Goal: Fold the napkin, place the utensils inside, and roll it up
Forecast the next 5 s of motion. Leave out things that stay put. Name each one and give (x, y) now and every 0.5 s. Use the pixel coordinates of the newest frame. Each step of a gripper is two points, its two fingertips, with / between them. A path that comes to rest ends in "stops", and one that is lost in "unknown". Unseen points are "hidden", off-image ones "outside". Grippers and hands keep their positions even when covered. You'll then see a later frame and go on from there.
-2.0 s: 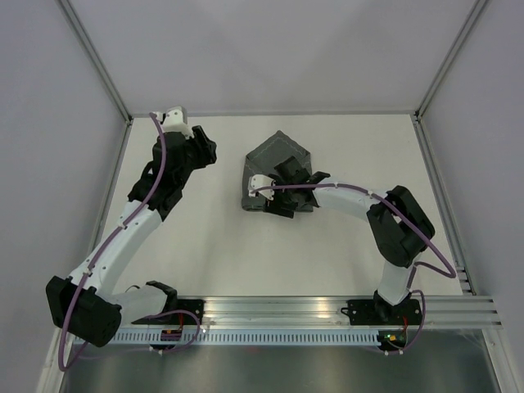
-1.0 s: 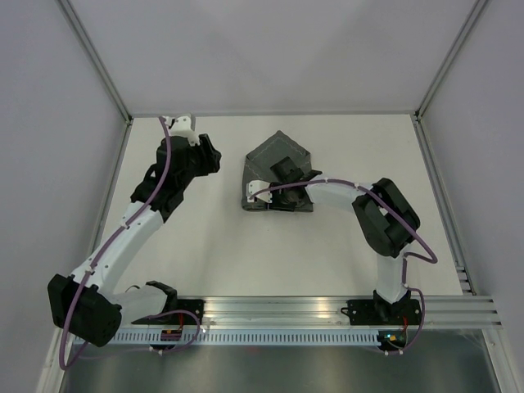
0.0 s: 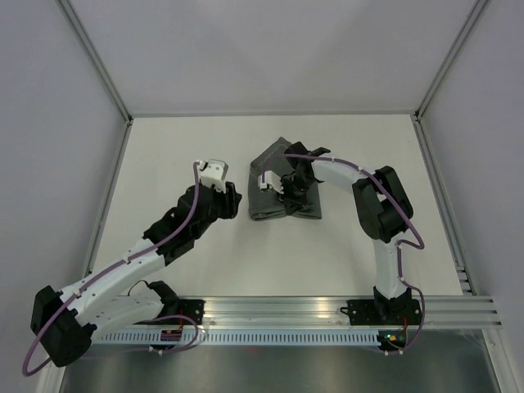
dark grey cloth napkin: (284, 183) (287, 184) (288, 185) (289, 187) (289, 187) (291, 188) (288, 188) (286, 192) (284, 191) (279, 193) (277, 197)
robot's left gripper: (228, 192)/(241, 195) (263, 213)/(276, 226) (276, 209)/(286, 225) (285, 207)/(292, 223) (289, 216)/(291, 219) (292, 216)/(293, 219) (295, 219)/(296, 221) (291, 220)/(292, 221) (288, 217)/(288, 218) (284, 221)/(284, 221) (283, 226)/(283, 226)
robot's right gripper: (288, 214)/(288, 211) (291, 217)/(291, 214) (291, 217)/(291, 215) (293, 219)/(293, 217) (294, 219)/(293, 217) (298, 222)/(297, 215) (305, 219)/(307, 209) (316, 205)/(321, 193) (318, 218)/(322, 200) (297, 234)/(296, 214) (290, 234)/(288, 219)

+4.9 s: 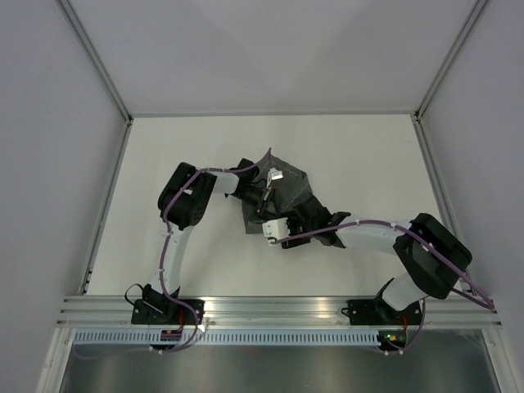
dark grey cloth napkin: (277, 197) (276, 198) (274, 198) (274, 197) (276, 199) (279, 204) (280, 204) (280, 204) (280, 205) (278, 206) (282, 208)
robot's left gripper: (283, 226)/(283, 226) (282, 227)/(283, 227) (280, 226)/(281, 226) (273, 203)/(277, 204) (235, 164)/(245, 166) (246, 190)/(258, 197) (272, 222)/(280, 234) (280, 231)/(286, 243) (285, 232)/(287, 235) (289, 234)/(289, 234) (292, 233)/(292, 233)
robot's right gripper: (291, 235)/(288, 219) (286, 229)/(284, 221) (284, 227)/(283, 224) (285, 227)/(284, 224) (285, 226)/(284, 224) (286, 235)/(285, 234) (287, 235)/(286, 235) (286, 235)/(286, 234) (288, 234)/(288, 234) (290, 228)/(291, 224) (322, 203)/(324, 194)

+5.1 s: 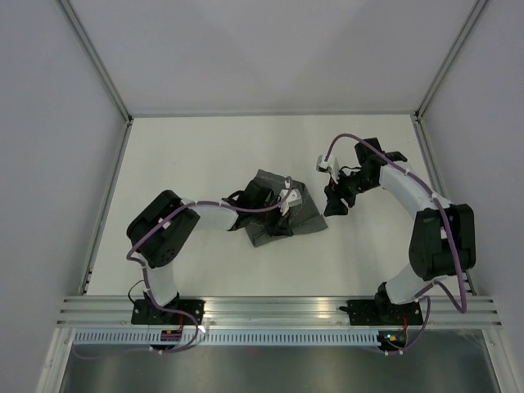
dark grey cloth napkin: (283, 209) (282, 216) (277, 221) (277, 220) (277, 219) stops
robot's left gripper: (292, 233)/(292, 234) (290, 241)/(290, 241) (286, 246)/(286, 246) (285, 245)/(285, 245) (273, 202)/(279, 206) (237, 154)/(249, 157) (256, 194)/(268, 203) (276, 230)/(283, 243) (282, 235)/(287, 250) (287, 238)/(288, 242) (289, 235)/(291, 239)
robot's right gripper: (324, 214)/(327, 201) (308, 238)/(308, 218) (295, 252)/(293, 232) (293, 247)/(293, 243) (291, 246)/(290, 242) (289, 244)/(289, 242) (289, 246)/(290, 245) (290, 245)/(290, 244) (290, 245)/(290, 244) (291, 243)/(291, 243) (294, 237)/(296, 234)

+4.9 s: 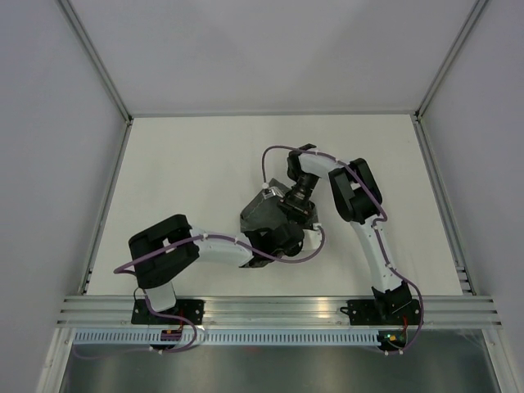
robot's left gripper: (289, 235)/(290, 239) (293, 234)/(295, 238) (295, 232)/(297, 235) (292, 234)/(293, 236) (290, 237)/(291, 239) (283, 224)/(287, 229) (261, 162)/(273, 168) (259, 178)/(271, 187) (282, 226)/(289, 240) (283, 229)/(289, 244) (291, 235)/(292, 239)
robot's right gripper: (293, 239)/(295, 236) (299, 212)/(301, 205) (322, 204)/(328, 192) (313, 249)/(314, 228) (307, 243)/(307, 233) (305, 241)/(305, 237) (302, 246)/(302, 243) (301, 244)/(301, 243) (301, 243)/(302, 242) (302, 243)/(302, 242) (303, 241)/(305, 240)

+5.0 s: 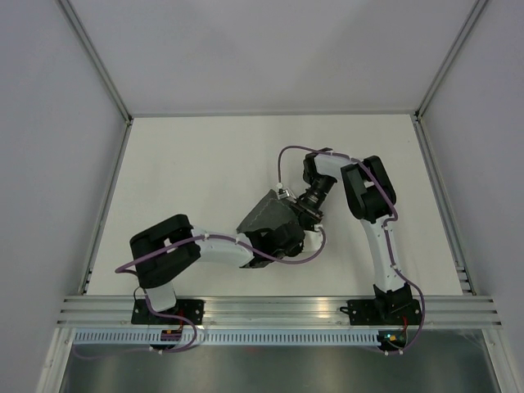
dark grey cloth napkin: (278, 222) (280, 219) (288, 220) (294, 228) (291, 232) (291, 232) (292, 230) (293, 227) stops
robot's left gripper: (291, 235)/(292, 239) (293, 234)/(294, 237) (301, 230)/(302, 233) (309, 242)/(310, 244) (307, 246)/(308, 247) (298, 232)/(302, 238) (272, 194)/(282, 202) (278, 219)/(290, 232) (292, 232)/(299, 249) (298, 235)/(300, 240) (302, 236)/(303, 238)
robot's right gripper: (303, 241)/(305, 240) (312, 214)/(315, 207) (338, 210)/(346, 195) (318, 241)/(322, 217) (313, 254)/(313, 237) (312, 249)/(312, 243) (313, 246)/(312, 241) (312, 243)/(312, 240) (312, 243)/(312, 240) (312, 243)/(312, 241) (315, 239)/(315, 231)

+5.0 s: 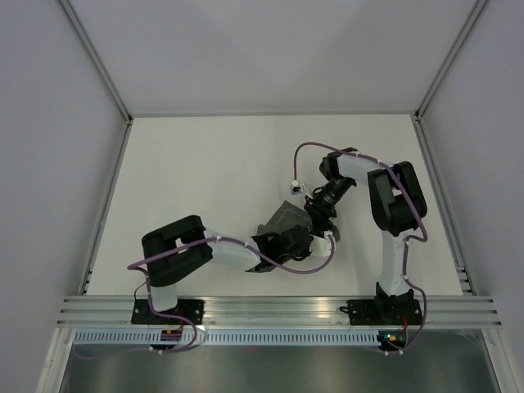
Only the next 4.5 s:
dark grey cloth napkin: (296, 224) (300, 225) (304, 227) (304, 233) (303, 234) (303, 233) (304, 230) stops
robot's left gripper: (302, 236)/(303, 238) (305, 234)/(305, 237) (309, 231)/(309, 232) (311, 238)/(311, 239) (305, 235)/(308, 239) (285, 194)/(294, 202) (264, 197)/(275, 205) (289, 227)/(297, 242) (300, 225)/(305, 242) (304, 233)/(304, 233)
robot's right gripper: (315, 239)/(315, 231) (329, 202)/(333, 191) (335, 225)/(343, 206) (315, 244)/(318, 223) (315, 242)/(316, 235) (315, 240)/(315, 234) stops

